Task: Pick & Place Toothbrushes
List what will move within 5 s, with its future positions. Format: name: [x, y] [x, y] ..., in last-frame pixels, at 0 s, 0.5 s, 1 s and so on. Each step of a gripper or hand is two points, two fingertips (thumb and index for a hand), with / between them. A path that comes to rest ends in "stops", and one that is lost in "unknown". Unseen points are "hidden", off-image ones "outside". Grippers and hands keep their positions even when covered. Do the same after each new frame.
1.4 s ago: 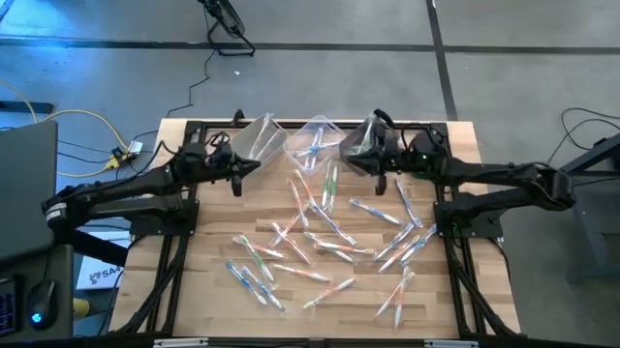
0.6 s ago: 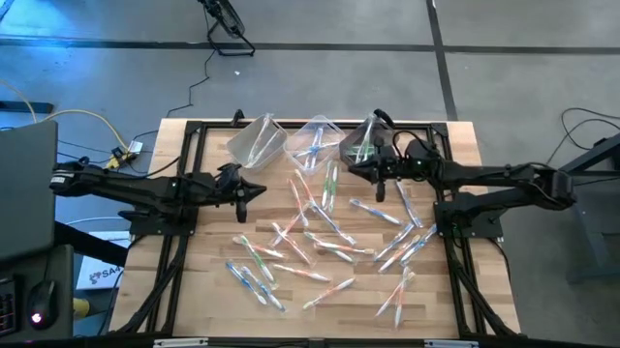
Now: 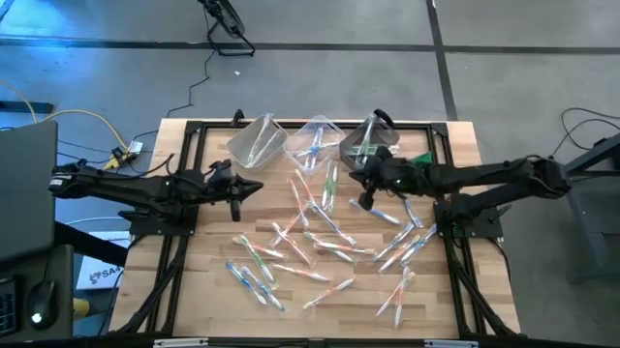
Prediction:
blue wrapped toothbrush: [375, 212] [375, 212] [375, 212] [375, 212] [375, 212] [375, 212] [375, 212] [375, 212] [372, 208] [368, 205] [355, 188]
robot's right gripper: [349, 175]/[349, 174] [357, 189]/[357, 189] [359, 204]/[361, 194] [363, 211]/[364, 201] [369, 213]/[370, 203] [373, 215]/[375, 205] [373, 217]/[375, 209] [373, 217]/[375, 211] [373, 214]/[374, 214] [364, 209]/[364, 209] [347, 194]/[347, 193]

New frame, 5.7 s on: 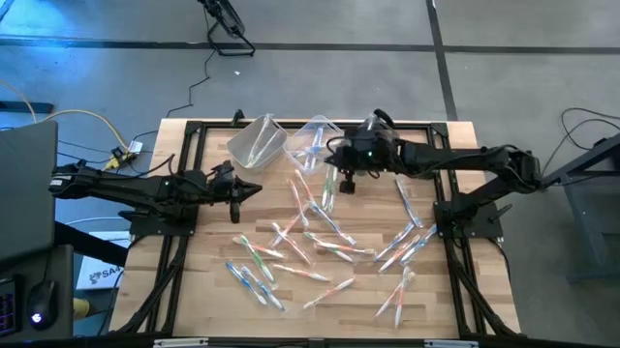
blue wrapped toothbrush: [327, 162] [309, 144] [301, 140] [307, 137] [310, 137] stops
tattooed human hand: outside outside [330, 344]/[339, 337] [336, 328]/[346, 322] [340, 319]/[347, 313] [341, 317]/[345, 308] [342, 328]/[346, 318] outside outside outside outside
robot's right gripper: [325, 160]/[325, 160] [309, 141]/[309, 140] [300, 138]/[300, 138] [308, 135]/[308, 134] [310, 138]/[310, 137] [314, 141]/[313, 134] [315, 140]/[314, 131] [327, 138]/[328, 132] [340, 140]/[340, 139] [345, 161]/[345, 161] [349, 184]/[349, 183]

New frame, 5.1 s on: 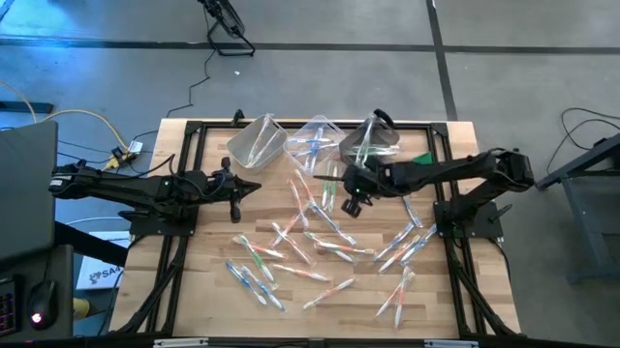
robot's right gripper: [349, 187]/[349, 187] [341, 187]/[341, 187] [341, 175]/[342, 174] [335, 175]/[344, 175] [331, 185]/[338, 184] [328, 190]/[335, 189] [331, 192]/[338, 191] [332, 194]/[337, 193] [341, 200]/[345, 199] [345, 200]/[346, 200] [346, 199]/[346, 199]

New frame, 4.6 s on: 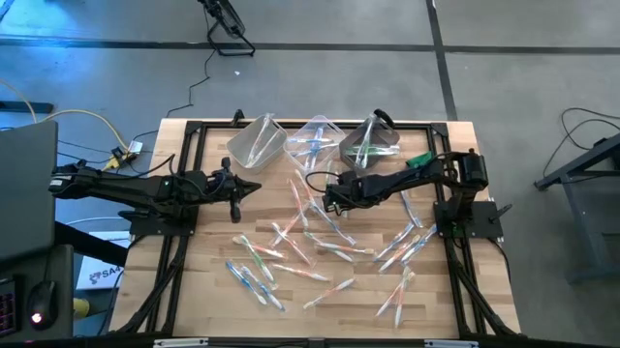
green wrapped toothbrush: [334, 189] [340, 188] [354, 175] [363, 158] [367, 145] [371, 134] [369, 139] [366, 143] stops
robot's right gripper: [345, 200]/[346, 200] [346, 198]/[346, 198] [346, 191]/[346, 191] [360, 172]/[360, 172] [370, 154]/[370, 154] [377, 142]/[377, 142] [371, 137]/[371, 137] [369, 144]/[369, 144] [368, 148]/[368, 148] [368, 152]/[370, 152] [363, 149]/[369, 148]

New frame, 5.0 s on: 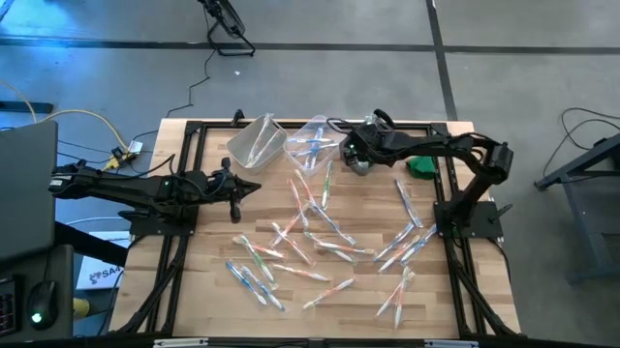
robot's right gripper: [363, 149]/[369, 148] [359, 149]/[364, 147] [369, 179]/[373, 176] [386, 186]/[391, 182] [388, 189]/[393, 186] [404, 201]/[409, 198] [405, 202]/[410, 200] [406, 206]/[411, 204] stops

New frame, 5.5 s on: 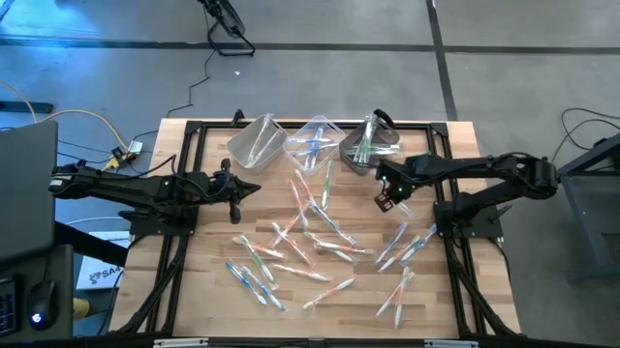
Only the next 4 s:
blue wrapped toothbrush: [394, 195] [370, 178] [345, 160] [328, 156] [323, 158] stops
robot's left gripper: [261, 187]/[261, 187] [261, 187]/[261, 187] [258, 176]/[258, 176] [259, 166]/[262, 172] [271, 154]/[275, 161] [283, 150]/[286, 158] [294, 150]/[296, 158] [320, 151]/[321, 160] [322, 153]/[324, 161]
robot's right gripper: [390, 198]/[391, 198] [368, 186]/[369, 185] [339, 154]/[340, 153] [327, 157]/[327, 156] stops

